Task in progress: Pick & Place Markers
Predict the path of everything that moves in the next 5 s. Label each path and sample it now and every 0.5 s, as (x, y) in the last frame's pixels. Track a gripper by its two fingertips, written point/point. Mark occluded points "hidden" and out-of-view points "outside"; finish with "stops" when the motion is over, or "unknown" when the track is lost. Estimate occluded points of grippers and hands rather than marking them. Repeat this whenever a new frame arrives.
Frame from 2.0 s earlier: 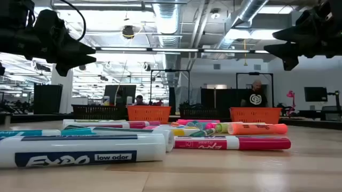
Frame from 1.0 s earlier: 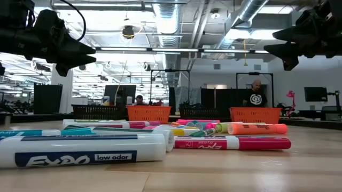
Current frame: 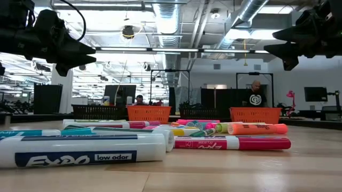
robot's left gripper: (96, 60)/(95, 53) (96, 59)/(95, 52) (96, 58)/(95, 50) (97, 56)/(96, 48) (97, 54)/(96, 47) (97, 52)/(96, 44) (97, 51)/(96, 43) (97, 50)/(96, 42) (97, 49)/(96, 41) stops
robot's right gripper: (271, 39)/(263, 50) (271, 39)/(263, 50) (271, 39)/(263, 50) outside/(269, 12) outside/(243, 3) (213, 3)/(212, 15) (226, 33)/(222, 43) (231, 46)/(224, 55) (232, 59)/(225, 66) (233, 61)/(225, 67) (238, 72)/(230, 78)

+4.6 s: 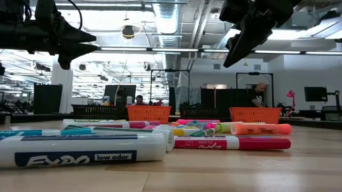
pink highlighter: (228, 126) (228, 126) (228, 126) (228, 126) (228, 126) (226, 126) (222, 114) (216, 93) (199, 60) (165, 8) hidden
robot's right gripper: (231, 61)/(225, 68) (240, 83)/(231, 87) (240, 109)/(231, 109) (240, 118)/(230, 117) (241, 123)/(231, 121) (240, 133)/(232, 130) (238, 131)/(235, 131) (244, 111)/(241, 111) (206, 64)/(203, 64) (170, 8)/(167, 13) outside

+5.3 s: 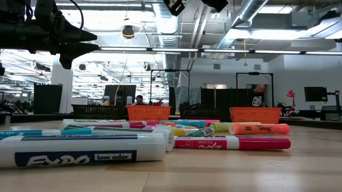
pink highlighter: hidden (156, 29) (156, 28) (147, 23) (137, 17) (128, 12) (127, 9) (127, 6) stops
robot's left gripper: (99, 47)/(97, 38) (99, 46)/(97, 38) (99, 45)/(97, 36) (99, 26)/(97, 16) (115, 15)/(115, 5) (122, 10)/(122, 1) (125, 7)/outside (124, 5)/outside outside outside (129, 2)/outside
robot's right gripper: outside (165, 40)/(165, 42) (165, 40)/(166, 40) (146, 25)/(147, 26) (132, 26)/(133, 29) (130, 21)/(131, 24) (129, 18)/(130, 21) (127, 13)/(128, 16) stops

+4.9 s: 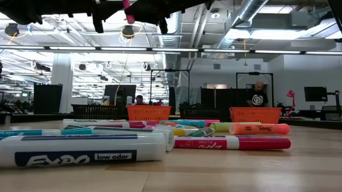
pink highlighter: (127, 5) (127, 6) (127, 6) (127, 4) (127, 8) (121, 39) (107, 71) (104, 81) (101, 91) (98, 98) (98, 100)
robot's left gripper: (128, 1)/outside (129, 2)/outside (129, 2)/outside outside outside (125, 36)/(126, 34) (111, 69)/(113, 68) (107, 86)/(109, 86) (105, 91)/(107, 91) (102, 100)/(104, 100) (102, 101)/(104, 101)
robot's right gripper: (127, 14)/(128, 17) (127, 16)/(129, 19) (127, 15)/(128, 18) (127, 14)/(128, 18) (128, 9)/(130, 21) (140, 30)/(143, 43) stops

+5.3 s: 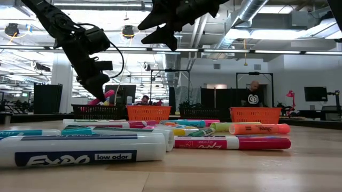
pink highlighter: (98, 100) (99, 102) (99, 106) (99, 108) (98, 114) stops
robot's left gripper: (103, 101)/(104, 101) (104, 101)/(105, 102) (102, 108)/(103, 108) (103, 108)/(104, 109) (105, 99)/(107, 100) (107, 29)/(109, 24) (110, 20)/(110, 14) (113, 20)/(113, 14) stops
robot's right gripper: (140, 29)/(142, 41) (139, 27)/(141, 40) (138, 26)/(140, 39) (137, 25)/(139, 38) (136, 24)/(139, 37) (164, 54)/(166, 64) (188, 76)/(189, 80) (190, 83)/(191, 87) (195, 99)/(196, 102) (190, 115)/(192, 117) (191, 120)/(193, 120)

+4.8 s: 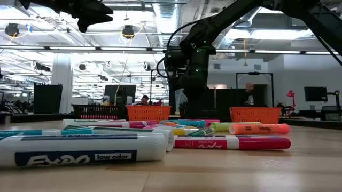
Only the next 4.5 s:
pink highlighter: (198, 123) (198, 123) (196, 121) (193, 119) (189, 95) (154, 38) (139, 18) (130, 10) (127, 7) (127, 7)
robot's left gripper: (113, 19)/(113, 13) (113, 19)/(113, 13) (113, 18)/(113, 12) (113, 19)/(113, 13) (113, 19)/(113, 12) (117, 26)/(117, 20) (119, 6)/outside (128, 9)/(126, 1) (132, 5)/outside (132, 3)/outside
robot's right gripper: (191, 119)/(194, 121) (192, 125)/(194, 125) (193, 126)/(194, 126) (192, 125)/(192, 125) (186, 99)/(186, 99) (145, 30)/(146, 34) (130, 9)/(130, 13) (125, 2)/(125, 6) outside/(122, 2) outside/(121, 2)

